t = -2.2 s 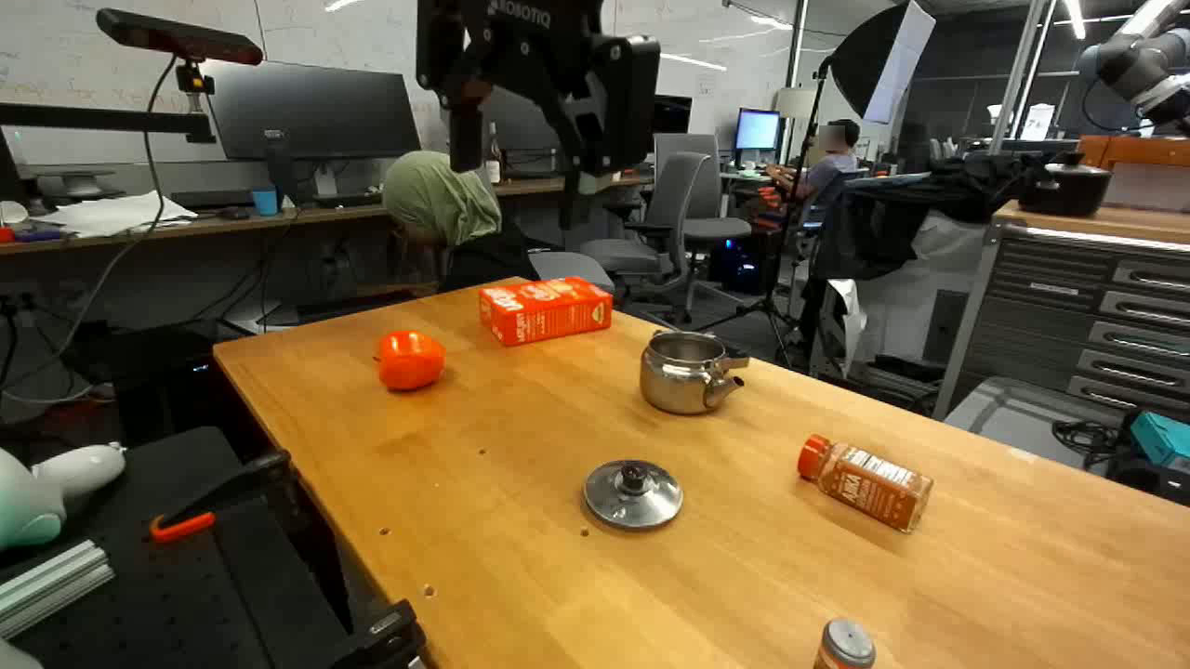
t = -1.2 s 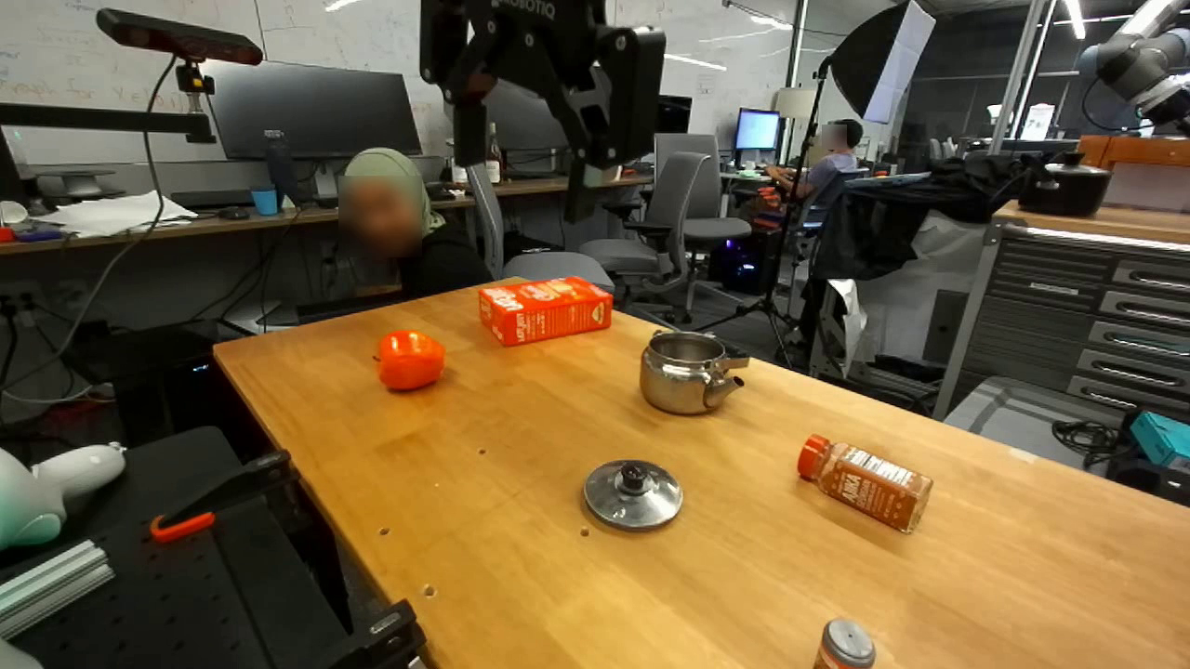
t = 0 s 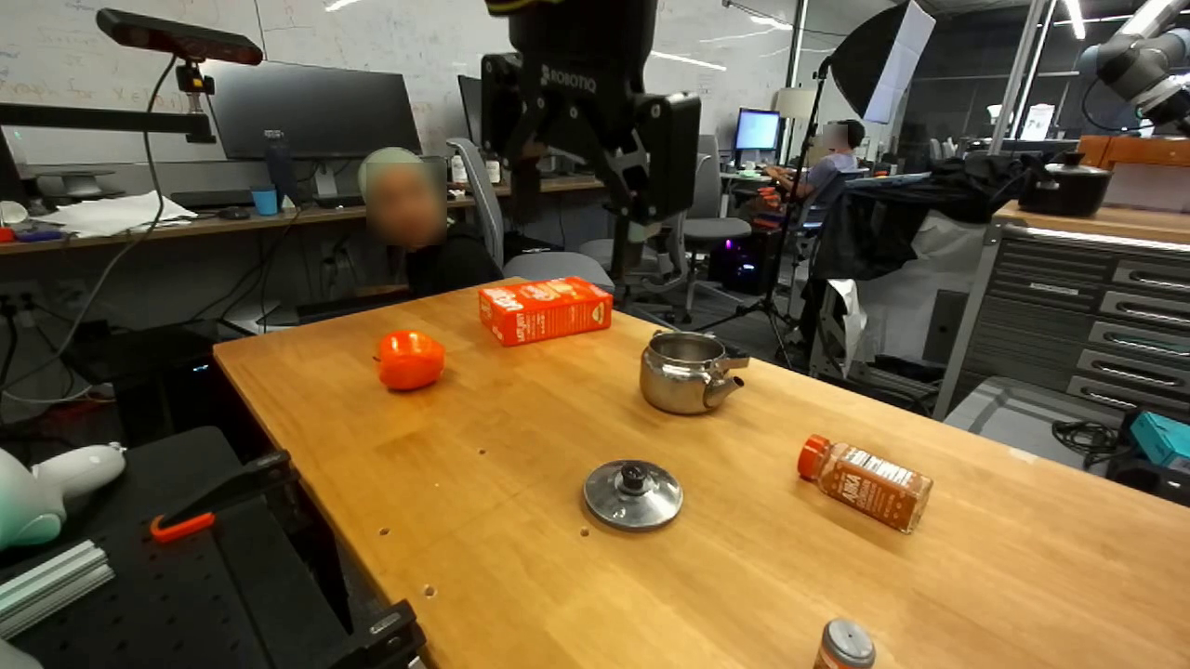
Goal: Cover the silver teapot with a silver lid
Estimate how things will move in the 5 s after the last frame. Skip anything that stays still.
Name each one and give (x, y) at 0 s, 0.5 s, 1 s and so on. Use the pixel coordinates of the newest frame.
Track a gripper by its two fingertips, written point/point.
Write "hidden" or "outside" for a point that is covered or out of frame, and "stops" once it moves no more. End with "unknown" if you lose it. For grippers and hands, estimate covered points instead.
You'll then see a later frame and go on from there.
gripper: (625, 270)/(530, 226) (646, 346)/(554, 300) (655, 411)/(562, 364) (657, 415)/(566, 374) (687, 417)/(600, 380) (679, 442)/(599, 402) (684, 468)/(605, 424) (677, 484)/(600, 438) (670, 485)/(595, 440) (662, 495)/(598, 456) (646, 483)/(622, 469)

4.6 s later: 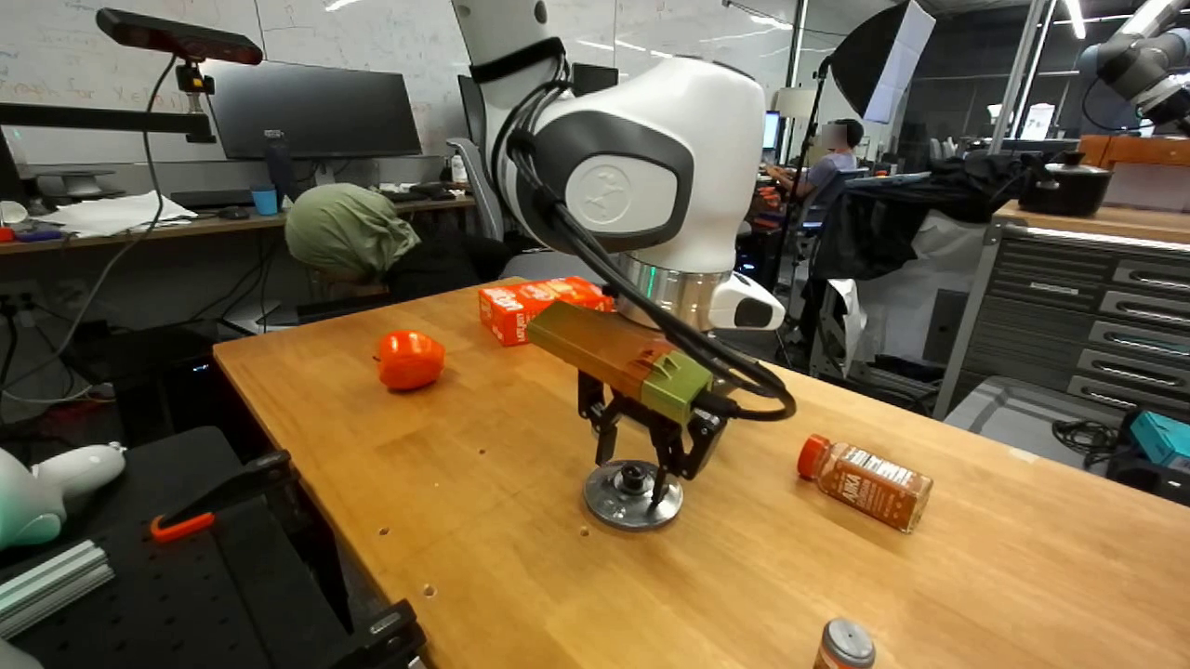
silver lid with black knob: (632, 492) (634, 489) (639, 481) (648, 458) (658, 411) (663, 381) (678, 344) (691, 333) (695, 340) stops
gripper: (657, 496)/(603, 462) (645, 482)/(623, 469) (644, 481)/(622, 468) (661, 447)/(638, 436) (670, 404)/(646, 394) (671, 376)/(649, 367) (690, 334)/(668, 326) (701, 326)/(682, 318) (705, 335)/(687, 328) (699, 330)/(682, 323) (700, 340)/(683, 332)

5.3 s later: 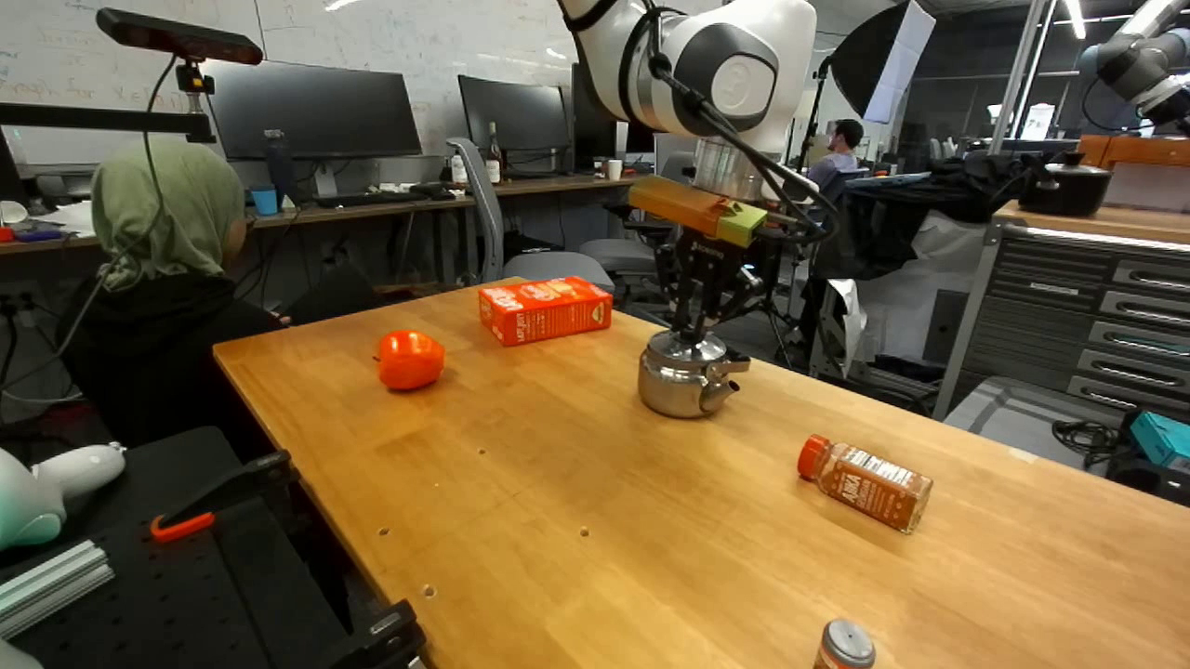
silver lid with black knob: (688, 346) (683, 344) (678, 342) (674, 341) (671, 339) (668, 337) (665, 334) (667, 333) (673, 335) stops
gripper: (697, 341)/(679, 333) (693, 340)/(676, 332) (687, 337)/(670, 329) (685, 336)/(668, 328) (681, 334)/(663, 326) (677, 332)/(660, 324) (677, 329)/(660, 321) (671, 327)/(654, 319) (672, 328)/(656, 320) (688, 330)/(671, 322) (689, 334)/(672, 325)

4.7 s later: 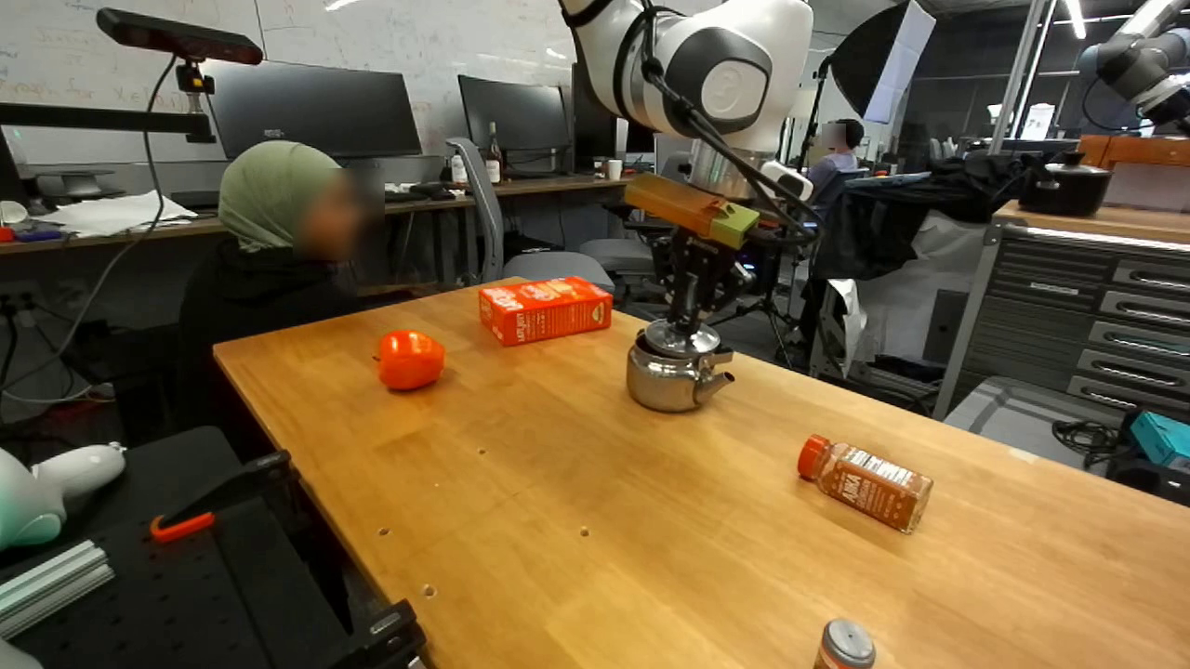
silver lid with black knob: (681, 336) (677, 339) (670, 341) (657, 343) stops
gripper: (691, 332)/(675, 323) (687, 335)/(670, 326) (685, 335)/(667, 327) (673, 335)/(655, 328) (659, 337)/(641, 331) (663, 342)/(620, 327) (674, 306)/(610, 285) (669, 290)/(600, 269) (670, 279)/(597, 261) (661, 257)/(588, 243) (672, 236)/(592, 225)

